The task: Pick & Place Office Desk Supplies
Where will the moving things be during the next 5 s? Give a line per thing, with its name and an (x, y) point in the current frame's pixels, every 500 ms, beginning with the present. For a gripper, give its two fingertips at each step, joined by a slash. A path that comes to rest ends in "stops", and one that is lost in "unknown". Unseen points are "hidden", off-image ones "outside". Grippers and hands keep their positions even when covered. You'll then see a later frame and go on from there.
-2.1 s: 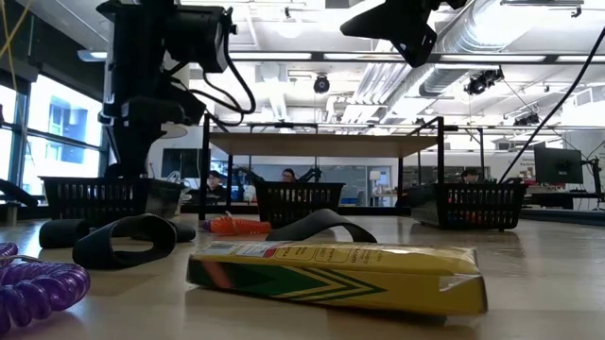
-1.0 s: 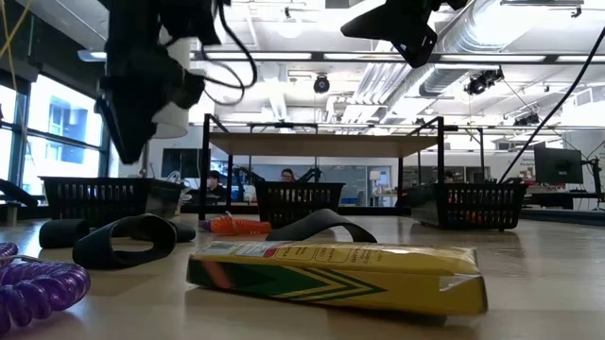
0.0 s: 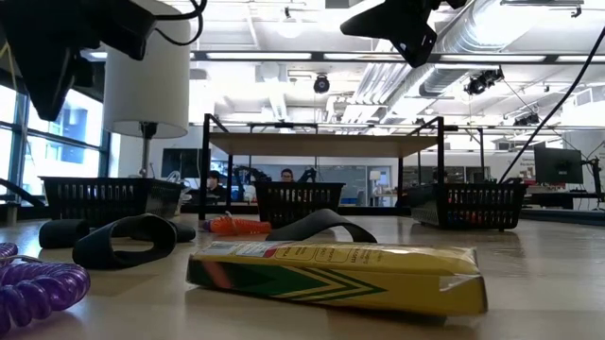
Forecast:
robot's left gripper: (46, 119)/(42, 110) (31, 120)/(18, 100) outside outside outside outside outside outside outside outside outside

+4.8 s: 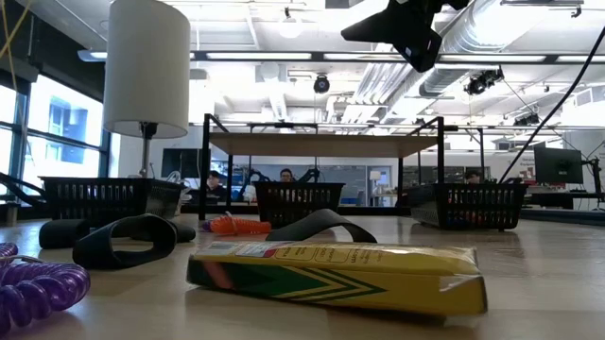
yellow and green crayon box: hidden hidden hidden hidden hidden hidden (143, 66) (270, 99) (288, 141) (288, 165) hidden
robot's left gripper: outside outside outside outside outside outside (237, 58)/(223, 44) (292, 91)/(274, 95) (308, 159)/(292, 164) (307, 175)/(293, 180) (311, 173)/(294, 179)
robot's right gripper: outside/(343, 33) outside/(343, 33) outside/(344, 34) outside/(345, 35) outside/(343, 31) outside outside outside outside outside outside

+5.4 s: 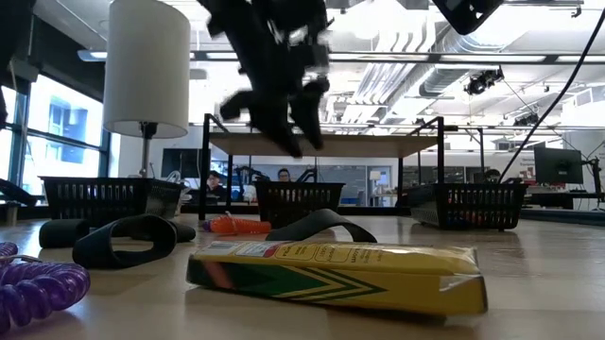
robot's left gripper: (319, 148)/(299, 158) (216, 87)/(185, 72) (98, 98)/(38, 66) outside outside outside outside outside outside outside outside
robot's right gripper: outside outside outside outside outside (320, 54)/(311, 66) (331, 40)/(319, 57) (331, 32)/(319, 52) (330, 31)/(319, 52) (332, 20)/(322, 50) (336, 12)/(324, 45)

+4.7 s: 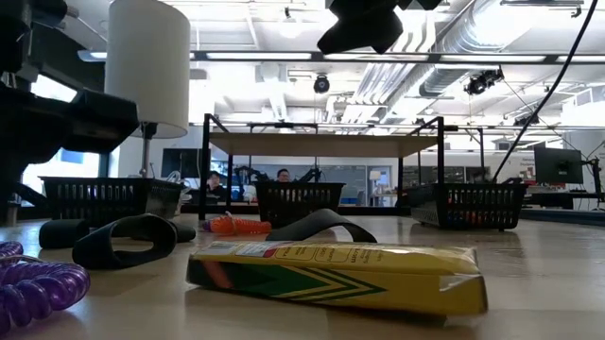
purple coil keychain: (7, 251) (11, 241) hidden hidden hidden hidden hidden hidden hidden (344, 39) (437, 111)
robot's left gripper: outside outside outside outside outside outside outside outside outside outside (262, 2)/outside
robot's right gripper: (335, 17)/(323, 48) outside/(336, 37) outside outside outside outside outside outside outside (340, 23)/(339, 23) (453, 134)/(452, 134)

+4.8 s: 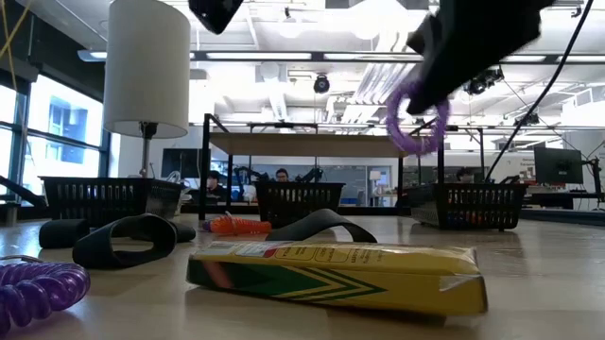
purple coil keychain: (418, 117) (466, 101) hidden hidden hidden hidden hidden hidden hidden hidden hidden
robot's left gripper: outside (241, 25)/outside (207, 18)/outside (190, 5)/outside (190, 5)/outside (187, 76)/(156, 47) (163, 141)/(131, 144) (177, 159)/(149, 159) (179, 212)/(138, 224) (169, 235)/(130, 249) (163, 238)/(149, 243)
robot's right gripper: (411, 112)/(410, 112) (469, 91)/(469, 91) (456, 144)/(456, 144) (452, 183)/(454, 182) (435, 185)/(448, 181) (410, 88)/(421, 96) outside/(404, 27) (400, 18)/(397, 44) stops

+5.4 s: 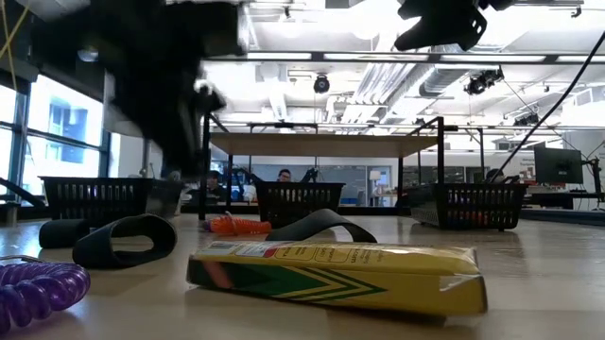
black rubber band: (184, 166) (178, 61) (107, 99) (119, 153) (135, 178) (130, 178) hidden hidden hidden hidden hidden
robot's left gripper: (196, 180)/(196, 179) (180, 68)/(180, 68) (106, 102)/(107, 102) (118, 154)/(118, 154) (136, 181)/(137, 181) (130, 181)/(131, 181) (126, 180)/(137, 178) (200, 108)/(202, 97) (213, 118)/(214, 106) (224, 186)/(232, 183) (223, 198)/(229, 198)
robot's right gripper: (399, 18)/(396, 45) (383, 4)/(377, 37) outside/(379, 16) outside outside outside outside outside/(381, 11) outside/(377, 15) stops

